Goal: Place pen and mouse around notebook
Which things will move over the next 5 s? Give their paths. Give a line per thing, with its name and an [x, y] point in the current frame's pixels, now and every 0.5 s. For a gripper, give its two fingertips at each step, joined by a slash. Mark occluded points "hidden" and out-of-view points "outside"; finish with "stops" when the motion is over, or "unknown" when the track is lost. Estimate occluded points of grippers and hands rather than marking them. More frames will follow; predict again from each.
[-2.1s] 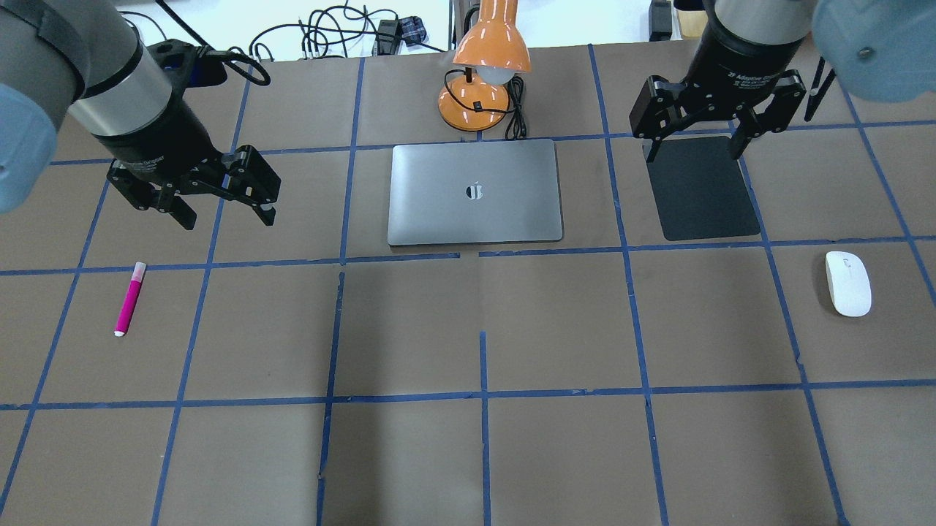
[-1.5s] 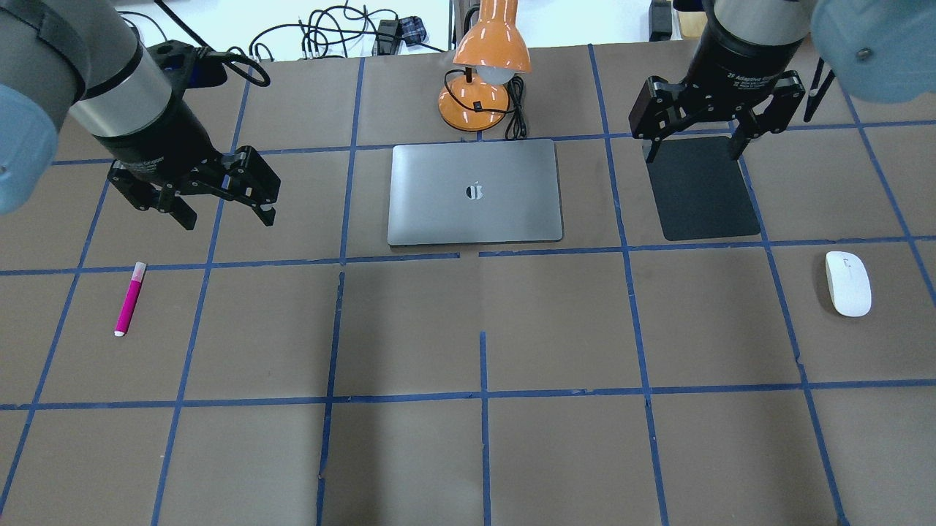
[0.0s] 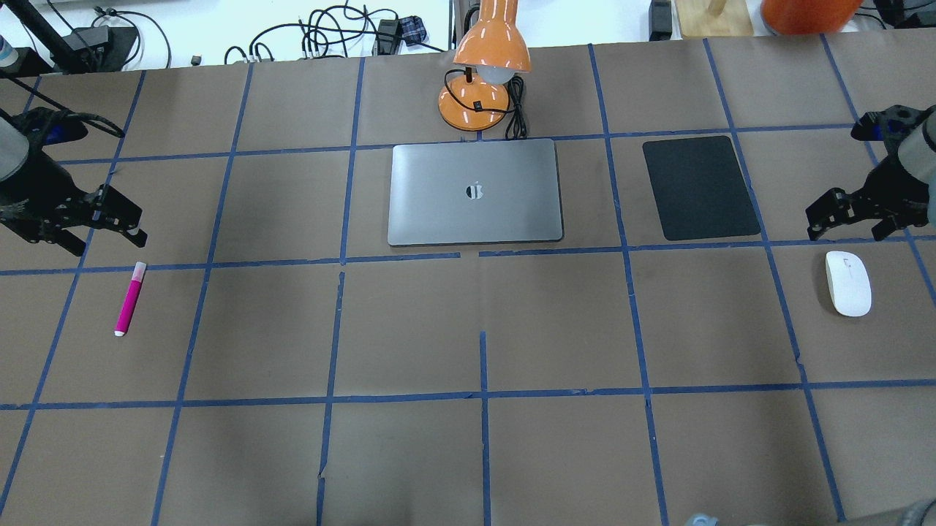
pink marker pen: [130, 300] [130, 300] [130, 300] [130, 300] [131, 300] [129, 298] [124, 280] [159, 246] [237, 231] [338, 239] [409, 261]
white computer mouse: [848, 283] [848, 283] [848, 283] [848, 283] [852, 284] [857, 281] [851, 256] [766, 197] [711, 172] [703, 182] [698, 186]
robot's left gripper: [86, 252]/[143, 244] [76, 269]/[126, 270] [99, 285]/[145, 288] [111, 291]/[154, 294] [118, 298]/[148, 300] [131, 304]/[140, 305] [119, 283]/[128, 283] [155, 250]/[165, 247] [237, 235]/[246, 230] [333, 242]/[340, 235] [405, 266]/[410, 258]
robot's right gripper: [813, 235]/[873, 236] [830, 268]/[888, 270] [825, 278]/[883, 280] [820, 279]/[876, 281] [825, 279]/[874, 281] [834, 277]/[872, 278] [834, 251]/[873, 251] [743, 192]/[779, 189] [691, 172]/[724, 169] [683, 183]/[715, 180] [678, 184]/[718, 180]

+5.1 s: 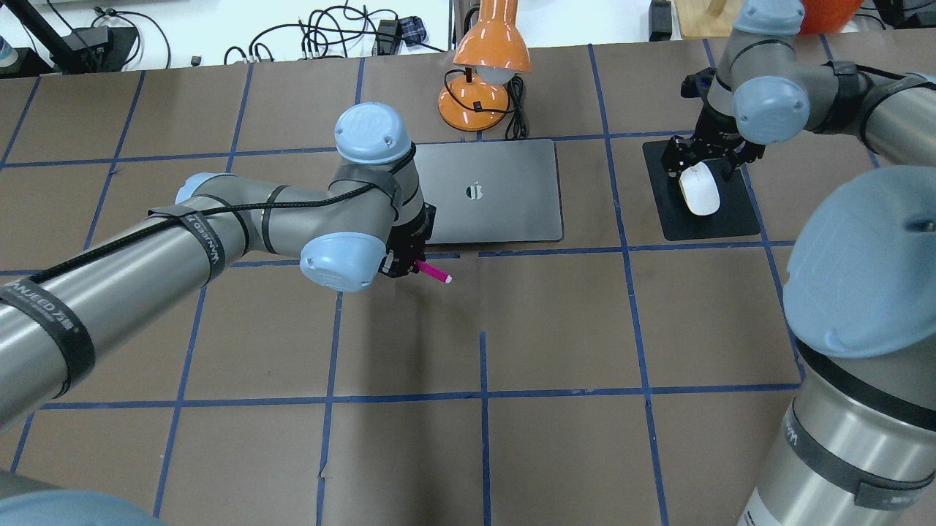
pink marker pen: [418, 264] [458, 281] [469, 287] [478, 293] stops
robot's left gripper: [413, 269]/[417, 261] [457, 285]/[461, 277] [474, 296]/[477, 288] [477, 299]/[484, 282] [438, 282]/[473, 243] [354, 231]/[405, 206] [239, 189]/[303, 184] [200, 194]/[271, 189] [194, 201]/[267, 197] [192, 222]/[266, 218] [189, 224]/[263, 219]
robot's right gripper: [677, 183]/[720, 178] [678, 148]/[730, 142] [651, 121]/[716, 113] [665, 167]/[741, 159] [651, 157]/[727, 153] [642, 142]/[720, 134] [625, 151]/[701, 142] [641, 143]/[718, 137] stops

